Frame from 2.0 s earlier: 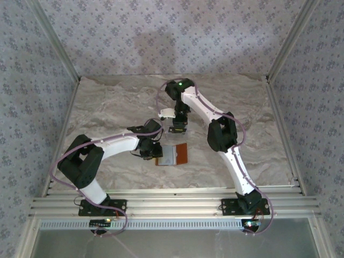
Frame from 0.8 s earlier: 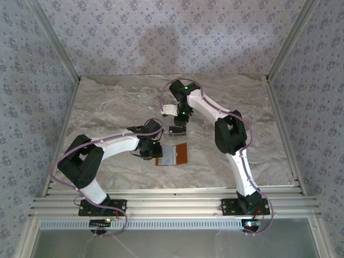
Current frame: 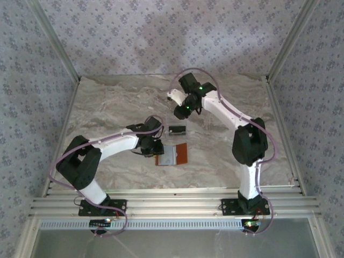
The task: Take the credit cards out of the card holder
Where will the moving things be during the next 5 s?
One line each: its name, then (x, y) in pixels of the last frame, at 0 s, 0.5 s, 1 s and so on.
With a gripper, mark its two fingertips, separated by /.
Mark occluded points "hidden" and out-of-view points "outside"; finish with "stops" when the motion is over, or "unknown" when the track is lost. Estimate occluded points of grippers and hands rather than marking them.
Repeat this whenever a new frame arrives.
robot's left gripper: (158, 154)/(161, 153) (158, 148)/(160, 147) (156, 154)/(157, 154) (157, 154)/(157, 154) (157, 154)/(157, 154) (157, 154)/(157, 154) (156, 154)/(157, 154) (156, 154)/(157, 154) (155, 154)/(155, 154) (160, 148)/(160, 148) (163, 150)/(164, 150)
robot's right gripper: (177, 115)/(180, 112) (182, 132)/(185, 132) (168, 143)/(171, 144) (161, 150)/(165, 151) (159, 152)/(163, 153) (161, 152)/(167, 154) (165, 153)/(173, 154) (172, 154)/(181, 153) (178, 154)/(187, 153) (183, 156)/(191, 156) (183, 154)/(192, 153)

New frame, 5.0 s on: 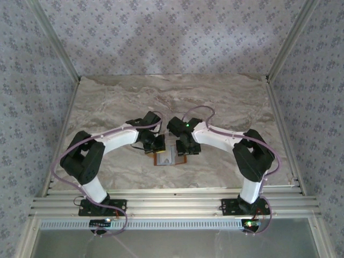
white credit card: (166, 155) (166, 155) (166, 155) (166, 155) (167, 155) (168, 154) (168, 154) (168, 154) (169, 154) (172, 150) (177, 146)
robot's right gripper: (183, 154)/(192, 153) (173, 150)/(181, 150) (169, 152)/(171, 153) (168, 153)/(171, 153) (169, 153)/(173, 153) (170, 151)/(174, 152) (171, 150)/(175, 151) (171, 153)/(173, 153) (171, 153)/(172, 153) (174, 151)/(175, 151) (180, 150)/(180, 150)

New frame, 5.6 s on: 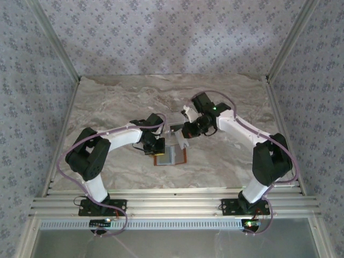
white credit card: (182, 140) (181, 130) (181, 120) (177, 120) (177, 120) (180, 119) (182, 119) stops
robot's left gripper: (162, 154)/(163, 153) (159, 153)/(160, 153) (155, 155)/(157, 154) (154, 155)/(155, 155) stops
robot's right gripper: (184, 136)/(184, 136) (184, 127)/(185, 127) (182, 118)/(182, 118) (177, 117)/(177, 117) (176, 119)/(176, 119) (179, 118)/(179, 118) (182, 119)/(182, 119) (183, 122)/(183, 118) (183, 113)/(184, 108) stops

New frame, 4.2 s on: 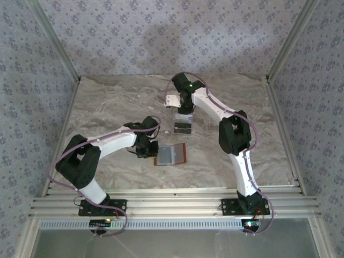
robot's left gripper: (153, 156)/(154, 156) (153, 156)/(154, 156) (150, 154)/(152, 153) (151, 154)/(152, 153) (151, 156)/(152, 156) (151, 156)/(152, 156) (151, 156)/(152, 156) (151, 156)/(152, 156) (151, 156)/(152, 156) (152, 156)/(152, 155) (160, 151)/(161, 151)
robot's right gripper: (184, 111)/(184, 106) (185, 114)/(185, 109) (184, 110)/(186, 104) (179, 120)/(181, 119) (159, 143)/(162, 143) (157, 154)/(160, 154) (159, 155)/(164, 156) (168, 156)/(176, 155) (176, 155)/(184, 153) (181, 158)/(189, 155) (179, 152)/(187, 150)

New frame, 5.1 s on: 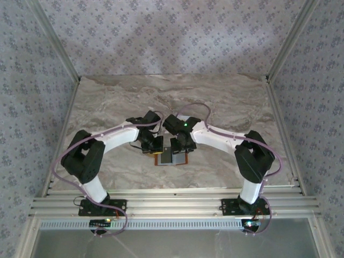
robot's right gripper: (177, 151)/(185, 150) (171, 153)/(173, 153) (168, 152)/(170, 153) (168, 153)/(171, 154) (169, 153)/(172, 154) (168, 153)/(174, 153) (170, 153)/(177, 153) (172, 149)/(178, 150) (173, 151)/(177, 151) (172, 151)/(175, 152) (172, 152)/(173, 153)

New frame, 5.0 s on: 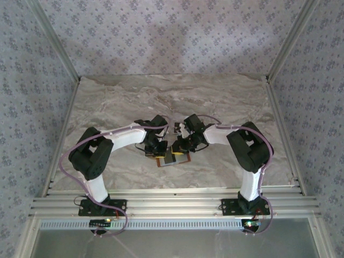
black credit card: (169, 155) (174, 154) (179, 151) (190, 141) (195, 128) (188, 118) (185, 117) (182, 121) (183, 123) (184, 120) (184, 118)
robot's left gripper: (162, 157)/(162, 157) (162, 157)/(162, 157) (160, 156)/(160, 156) (160, 151)/(160, 150) (154, 154)/(155, 154) (152, 156)/(153, 156) stops
robot's right gripper: (172, 152)/(173, 153) (176, 151)/(176, 151) (182, 147)/(182, 147) (192, 138)/(192, 138) (196, 127)/(196, 127) (188, 115)/(188, 115) (184, 114)/(184, 114) (182, 119)/(182, 119) (182, 123)/(182, 123) (182, 127)/(182, 125) (183, 122)/(183, 119)

